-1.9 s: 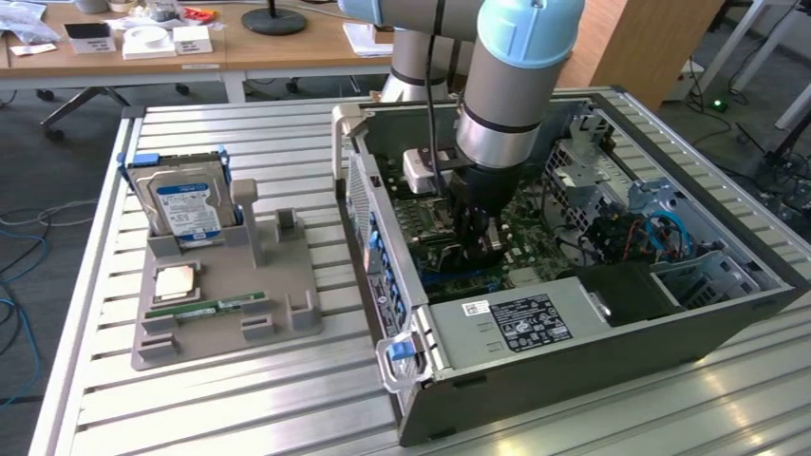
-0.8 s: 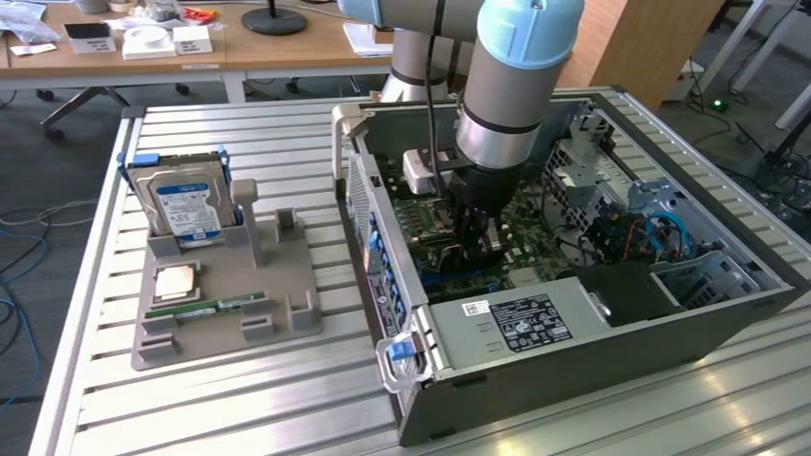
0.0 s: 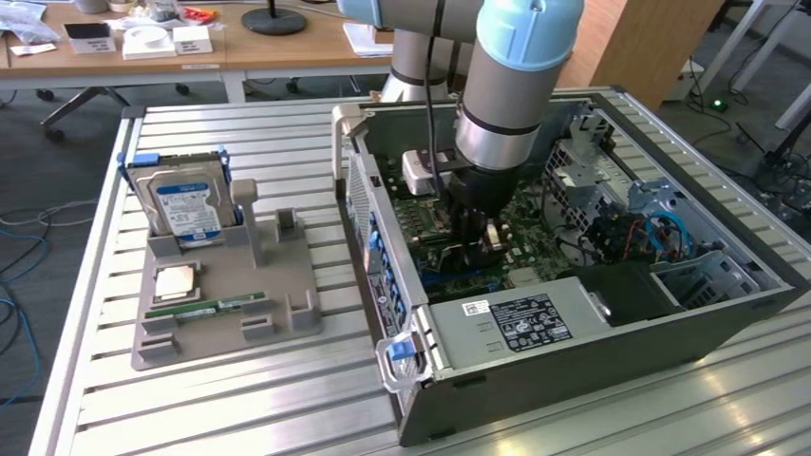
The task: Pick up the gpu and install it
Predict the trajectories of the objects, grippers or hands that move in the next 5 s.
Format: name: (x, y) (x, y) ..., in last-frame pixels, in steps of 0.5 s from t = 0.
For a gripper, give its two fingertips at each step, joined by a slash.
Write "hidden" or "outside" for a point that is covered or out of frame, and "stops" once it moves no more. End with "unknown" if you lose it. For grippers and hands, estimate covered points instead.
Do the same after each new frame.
gripper: (456, 247)/(464, 266) (454, 240)/(468, 271) (454, 238)/(468, 272) (454, 236)/(469, 270) (456, 229)/(471, 264) (459, 219)/(475, 254) (462, 207)/(479, 242) (465, 198)/(482, 233) (466, 192)/(484, 228) stops

